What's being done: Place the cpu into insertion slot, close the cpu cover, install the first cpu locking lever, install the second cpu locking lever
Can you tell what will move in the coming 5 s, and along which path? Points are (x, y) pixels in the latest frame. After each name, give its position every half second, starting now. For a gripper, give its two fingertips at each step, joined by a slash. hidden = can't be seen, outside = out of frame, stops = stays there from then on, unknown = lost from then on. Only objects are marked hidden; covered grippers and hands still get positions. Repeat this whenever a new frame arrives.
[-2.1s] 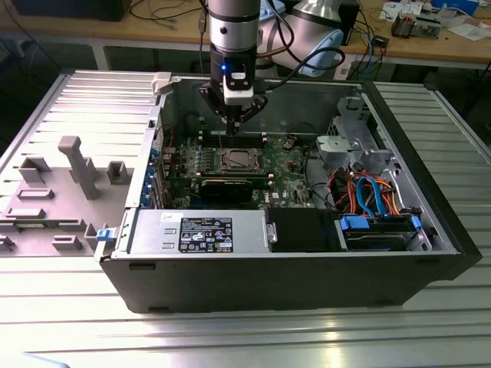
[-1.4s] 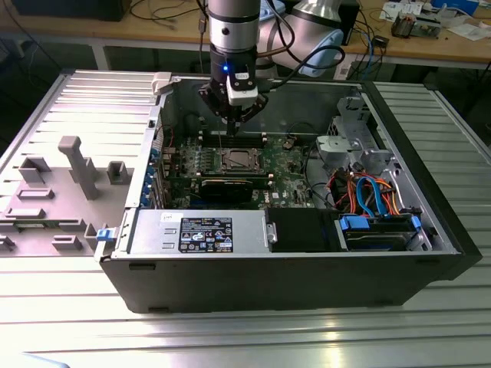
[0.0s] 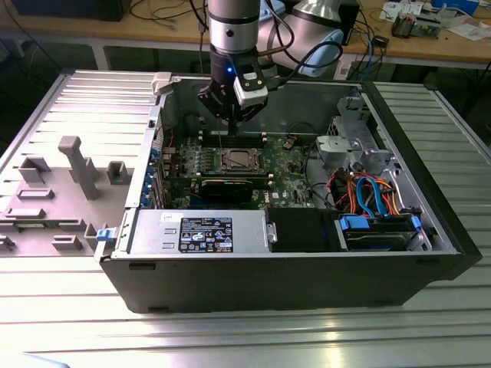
gripper: (232, 138)/(232, 138) (232, 138)/(232, 138) (232, 138)/(232, 138) (232, 138)/(232, 138) (230, 138)/(230, 138) (224, 138)/(223, 138) (222, 138)/(222, 138) stops

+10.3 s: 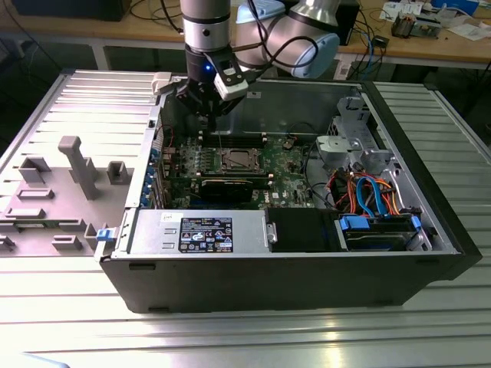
metal CPU locking lever: (219, 135) (224, 137) (233, 141) stops
gripper: (211, 133)/(211, 133) (217, 132)/(217, 132) (219, 132)/(219, 132) (220, 132)/(220, 133) (220, 133)/(220, 133) (220, 133)/(219, 133) (221, 136)/(220, 136) (224, 136)/(223, 136) (225, 138)/(224, 138) (226, 139)/(226, 139) (229, 139)/(229, 139)

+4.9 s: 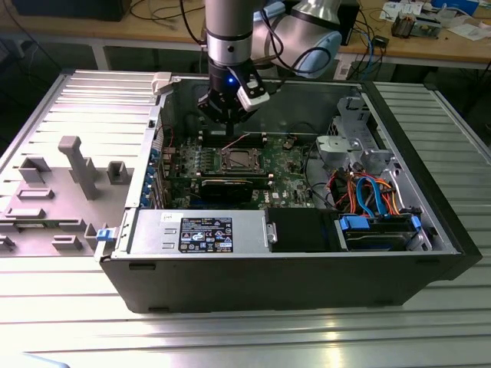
gripper: (229, 139)/(229, 139) (231, 139)/(231, 139) (233, 139)/(233, 139) (235, 140)/(235, 140) (237, 140)/(237, 140) (241, 141)/(240, 141) (243, 142)/(243, 142) stops

